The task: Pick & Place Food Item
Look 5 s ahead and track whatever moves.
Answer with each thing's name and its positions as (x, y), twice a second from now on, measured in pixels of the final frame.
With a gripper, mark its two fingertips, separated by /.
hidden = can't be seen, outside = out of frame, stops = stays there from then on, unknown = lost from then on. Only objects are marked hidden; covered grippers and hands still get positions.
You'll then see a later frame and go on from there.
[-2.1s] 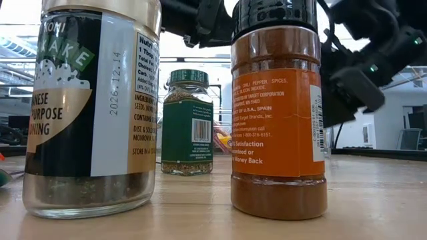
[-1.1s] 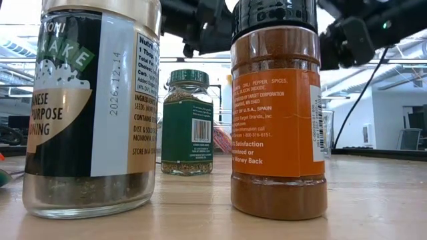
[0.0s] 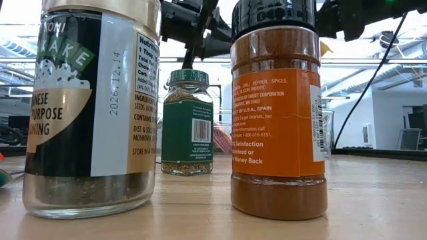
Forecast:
yellow snack packet: (296, 51) (249, 48) (212, 55) (215, 93) (238, 96) (237, 96) (236, 97) (234, 98) (234, 106) (234, 115) (234, 120)
left gripper: (267, 40)/(264, 48) (242, 25)/(236, 31) (221, 23)/(214, 27) (224, 65)/(216, 69) (240, 74)/(234, 80) (240, 72)/(233, 78) (240, 71)/(233, 80) (240, 70)/(232, 81) (243, 78)/(233, 91) (246, 88)/(234, 103) (248, 89)/(235, 105)
right gripper: (284, 35)/(280, 44) (278, 19)/(276, 36) (275, 5)/(275, 27) (280, 0)/(280, 14) (280, 0)/(280, 16) stops

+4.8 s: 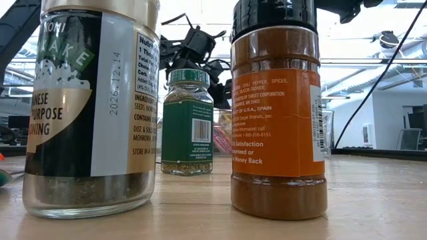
white and teal snack packet: hidden hidden hidden hidden hidden hidden hidden hidden hidden (201, 51) (199, 79)
left gripper: (248, 93)/(235, 110) (247, 82)/(234, 97) (217, 32)/(220, 69) (172, 49)/(165, 67) (113, 57)/(100, 70) (100, 107)/(73, 113) (109, 144)/(80, 147) (106, 140)/(96, 141) (129, 104)/(119, 107) (190, 41)/(182, 43) (203, 61)/(195, 64)
right gripper: (280, 0)/(280, 17) (280, 0)/(280, 17) (280, 0)/(280, 19) (279, 0)/(279, 21) (275, 3)/(275, 29) (274, 7)/(274, 32) stops

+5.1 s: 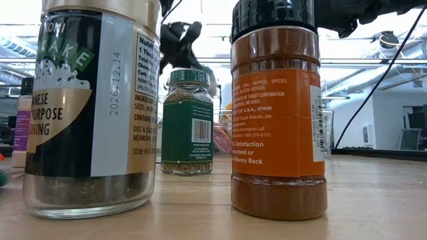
white and teal snack packet: (199, 85) (205, 84) (207, 85) (205, 105) (197, 124) (198, 127) (202, 128) (220, 135) (223, 137) stops
left gripper: (204, 69)/(195, 72) (206, 63)/(198, 67) (207, 64)/(199, 69) (208, 85)/(199, 89) (201, 103)/(190, 108) (204, 106)/(186, 114) (203, 97)/(183, 107) (191, 54)/(183, 69) (126, 44)/(109, 60) (83, 83)/(50, 90) (83, 93)/(50, 97)

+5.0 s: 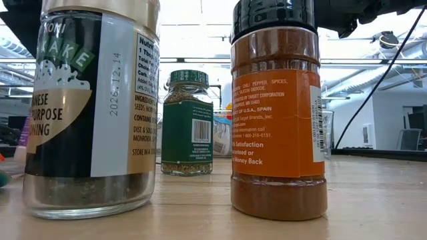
left gripper: (83, 93)/(50, 97) (87, 77)/(57, 80) (82, 81)/(51, 84) (78, 86)/(45, 87) (75, 90)/(43, 92) (73, 92)/(43, 95) (71, 92)/(43, 95) (70, 92)/(43, 95) (71, 89)/(45, 92) (73, 85)/(47, 90) (82, 68)/(58, 72)

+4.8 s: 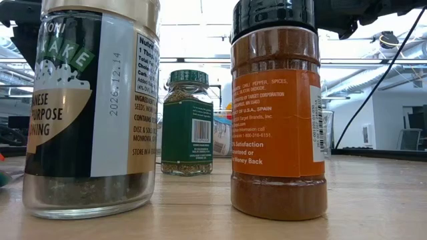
left gripper: (73, 83)/(48, 88) (96, 44)/(72, 48) (147, 26)/(126, 30) (179, 73)/(162, 79) (183, 97)/(166, 103) (185, 107)/(165, 112) (189, 95)/(168, 104) (180, 67)/(170, 79) (143, 48)/(140, 65) (119, 43)/(116, 63) (117, 43)/(113, 63)
right gripper: (274, 8)/(274, 33) (274, 8)/(274, 33) (274, 8)/(274, 33) (274, 8)/(274, 33) (274, 9)/(274, 34) (274, 9)/(274, 35) (274, 9)/(274, 35) (274, 10)/(274, 36) (270, 30)/(272, 55) (283, 81)/(270, 99) (310, 157)/(274, 150)

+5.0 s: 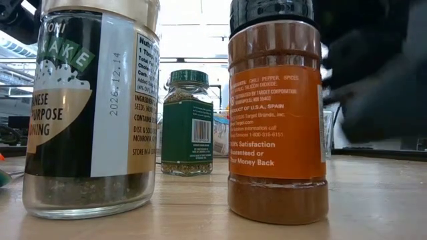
chili powder jar with orange label: (276, 103) (254, 107) (242, 81) (231, 62) (223, 66) (222, 64) (222, 65) (217, 62) (190, 58) hidden hidden
left gripper: (117, 43)/(113, 63) (117, 43)/(113, 63) (158, 20)/(156, 42) (195, 6)/(195, 28) (214, 27)/(211, 43) (221, 39)/(211, 49) (225, 42)/(213, 52) (219, 39)/(208, 45) (192, 39)/(181, 45) (133, 46)/(120, 52) (98, 68)/(79, 74)
right gripper: (310, 157)/(274, 150) (259, 197)/(244, 181) (243, 137)/(240, 132) (228, 91)/(235, 92) (217, 92)/(225, 93) (214, 89)/(223, 92) (215, 90)/(224, 93) (218, 90)/(225, 94) (233, 70)/(235, 81) (255, 32)/(253, 54) (258, 29)/(257, 53)

